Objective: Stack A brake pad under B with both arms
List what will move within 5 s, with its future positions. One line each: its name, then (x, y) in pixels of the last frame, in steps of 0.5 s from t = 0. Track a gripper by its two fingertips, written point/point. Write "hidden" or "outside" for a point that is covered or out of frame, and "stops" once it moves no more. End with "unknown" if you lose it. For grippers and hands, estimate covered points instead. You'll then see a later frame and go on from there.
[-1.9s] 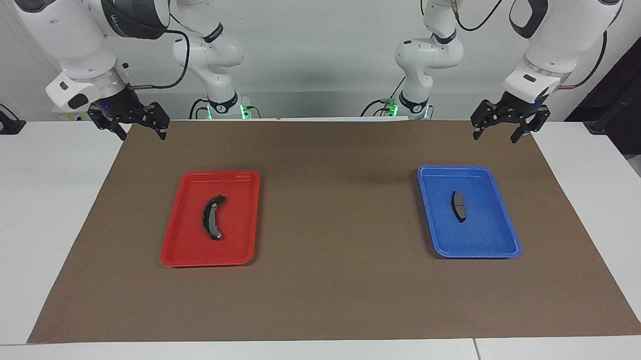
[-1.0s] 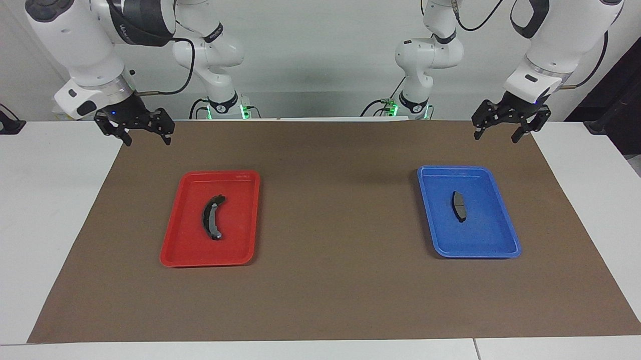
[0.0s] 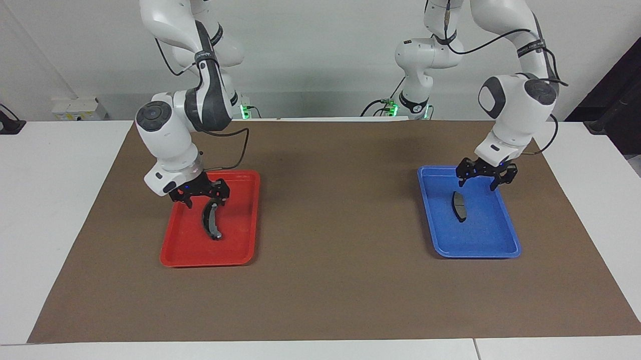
small dark brake pad: (459, 206) (459, 206) (459, 206) (459, 206) (463, 205) (448, 203) (390, 197) (345, 195) (327, 200) stops
long curved brake pad: (212, 217) (212, 217) (212, 217) (212, 217) (212, 217) (211, 217) (205, 215) (195, 214) stops
robot's left gripper: (463, 185)/(492, 188) (451, 198)/(478, 201) (447, 204)/(472, 206) (454, 206)/(465, 207) (457, 203)/(469, 204) (449, 201)/(462, 201) (378, 192)/(391, 193) (337, 194)/(349, 195) (320, 200)/(331, 201) (314, 199)/(325, 199) (315, 201)/(331, 201)
robot's right gripper: (192, 206)/(222, 205) (198, 213)/(226, 212) (195, 215)/(222, 214) (198, 215)/(220, 214) (201, 215)/(218, 214) (204, 215)/(215, 214) (195, 212)/(208, 211) (186, 210)/(199, 209) stops

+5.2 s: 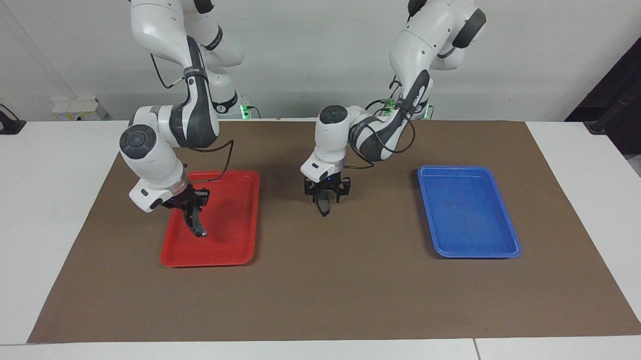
long curved brake pad: (195, 214) (210, 211) (242, 206) (280, 203) (317, 201) (324, 201) stops
robot's left gripper: (315, 203)/(336, 203) (328, 205)/(356, 201) (382, 177)/(414, 174) (454, 156)/(488, 157) (463, 134)/(498, 136) (476, 131)/(510, 131) stops
robot's right gripper: (186, 210)/(199, 209) (195, 207)/(208, 205) (230, 202)/(243, 202) (280, 197)/(293, 197) (305, 201)/(317, 199) (312, 202)/(324, 200) (313, 200)/(324, 199) (313, 199)/(324, 198) (308, 198)/(327, 196) (293, 190)/(321, 188) (213, 180)/(245, 181)

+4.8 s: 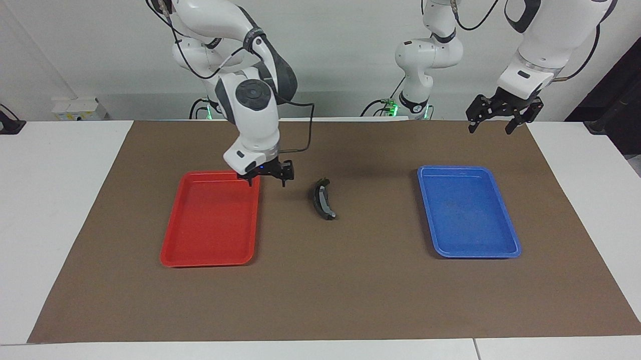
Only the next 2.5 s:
robot's right gripper: (253, 185)/(283, 185) (182, 166)/(215, 167) (152, 136)/(186, 139) (133, 139)/(167, 143) (118, 138)/(153, 140) (118, 137)/(153, 139)

